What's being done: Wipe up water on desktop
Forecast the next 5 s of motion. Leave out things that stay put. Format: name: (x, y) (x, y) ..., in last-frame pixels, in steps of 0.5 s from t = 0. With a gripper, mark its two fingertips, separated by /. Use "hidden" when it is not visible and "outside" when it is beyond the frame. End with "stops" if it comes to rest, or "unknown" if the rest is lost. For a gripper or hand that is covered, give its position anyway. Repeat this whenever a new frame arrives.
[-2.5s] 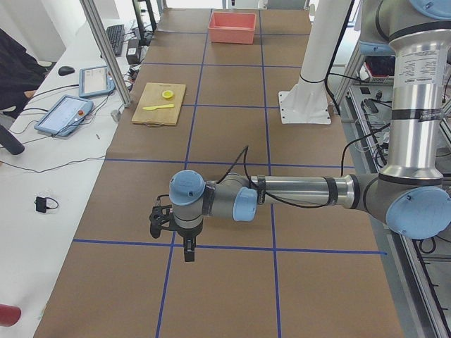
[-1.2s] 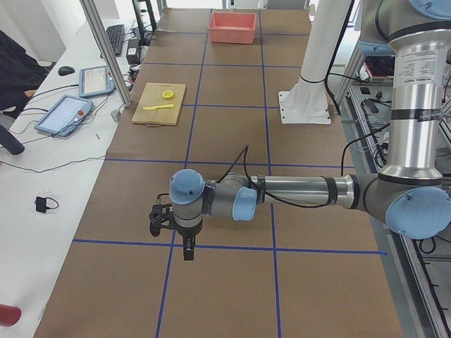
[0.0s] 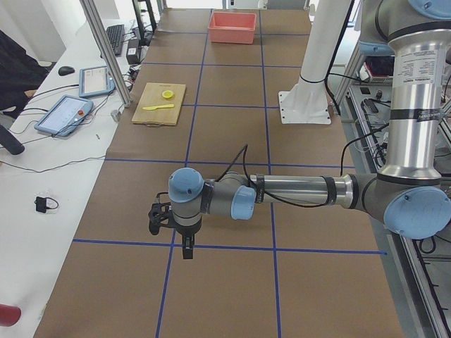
robot's left gripper: (189, 254)/(190, 228) (185, 247)/(187, 221) (175, 230)/(180, 205) (179, 206)/(183, 183) (183, 201)/(184, 179) (193, 195)/(192, 176) (198, 190)/(197, 180) (202, 189)/(202, 182) (202, 186)/(202, 185) (198, 183)/(198, 182) (183, 158)/(183, 157)
robot's right gripper: (235, 5)/outside (234, 5)/outside (232, 4)/outside (231, 5)/outside (229, 5)/outside (229, 5)/(229, 0) (229, 5)/(228, 0) (228, 5)/(228, 0) (228, 6)/(228, 1) (228, 7)/(228, 2) (224, 7)/(224, 3)

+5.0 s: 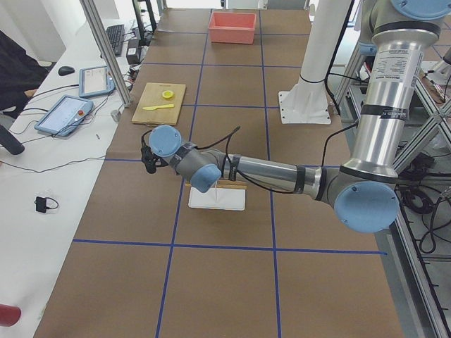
dark grey and pink cloth: hidden (173, 136) (178, 117) (183, 98) (188, 83) (195, 81) (199, 80) (202, 81) (203, 81) (204, 81) (207, 81)
robot's left gripper: (184, 160)/(183, 159) (170, 127)/(170, 126) (176, 108)/(176, 108) (182, 88)/(181, 87) (188, 72)/(187, 72) (196, 69)/(195, 69) (198, 69)/(198, 68) (200, 71)/(200, 71) (202, 72)/(202, 72) stops
robot's right gripper: (225, 7)/(224, 3) (215, 12)/(211, 11) (213, 25)/(205, 24) (213, 35)/(203, 34) (221, 56)/(209, 53) (225, 63)/(213, 60) (225, 64)/(214, 61) (222, 65)/(216, 64) stops

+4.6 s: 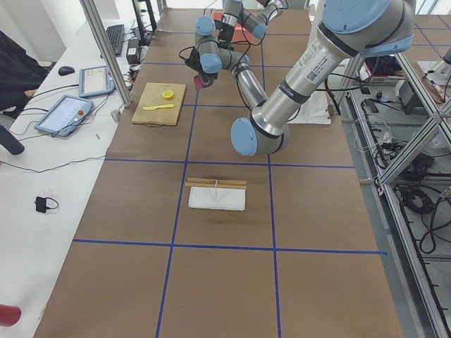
dark grey and pink cloth: (204, 81) (207, 80) (210, 79) (211, 76) (211, 66) (210, 51) (216, 53) (222, 58) (229, 67) (236, 74) (242, 81)
robot's left gripper: (203, 70)/(203, 70) (205, 71)/(205, 70) (206, 71)/(205, 71) (208, 77)/(200, 71) (193, 88)/(183, 72) (180, 110)/(177, 92) (182, 133)/(185, 116) (181, 138)/(184, 120) (180, 139)/(183, 122) (178, 143)/(181, 125) (177, 144)/(179, 126)
robot's right gripper: (222, 66)/(216, 64) (221, 65)/(217, 64) (219, 65)/(219, 65) (218, 64)/(218, 64) (217, 57)/(216, 57) (212, 41)/(212, 41) (213, 33)/(213, 32) (227, 49)/(227, 48) (234, 61)/(234, 61) (244, 77)/(244, 76) (253, 84)/(253, 84)

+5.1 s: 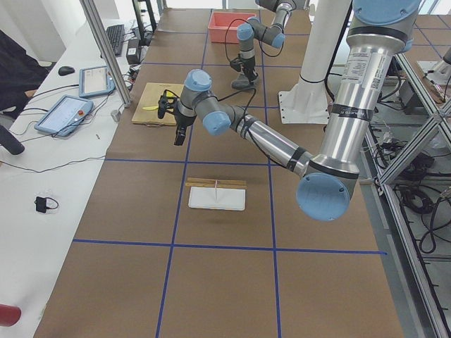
dark grey and pink cloth: (244, 83) (241, 77) (233, 72) (223, 66) (229, 71) (236, 77) (242, 81) (243, 80) (240, 73) (236, 65) (226, 45)
robot's right gripper: (253, 84)/(253, 84) (240, 80)/(240, 80) (226, 73)/(226, 73) (217, 63)/(217, 63) (220, 67)/(220, 66) (235, 75)/(235, 75) (254, 82)/(254, 82) (244, 79)/(243, 79) (239, 72)/(239, 72) (233, 63)/(233, 63) (219, 44)/(218, 43)

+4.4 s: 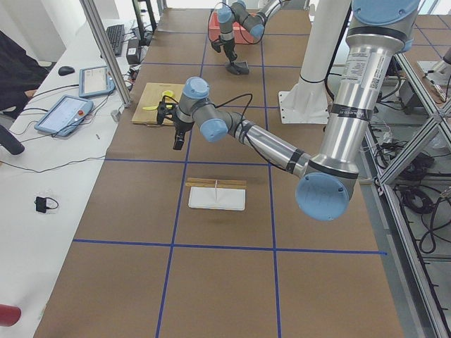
dark grey and pink cloth: (237, 68) (228, 48) (218, 27) (212, 12) (220, 13) (229, 14) (232, 18) (233, 22) (234, 27) stops
robot's left gripper: (175, 149)/(178, 131) (175, 148)/(178, 131) (176, 149)/(178, 131) (180, 158)/(182, 140) (179, 180)/(182, 160) (192, 206)/(196, 184) (203, 222)/(209, 200) (203, 238)/(209, 216) (196, 235)/(199, 210) (190, 244)/(192, 219) (190, 248)/(192, 222)
robot's right gripper: (234, 65)/(234, 64) (221, 47)/(221, 47) (210, 18)/(210, 18) outside outside (234, 1)/(234, 1) (233, 8)/(232, 5) (228, 7)/(224, 2) (220, 3)/outside stops

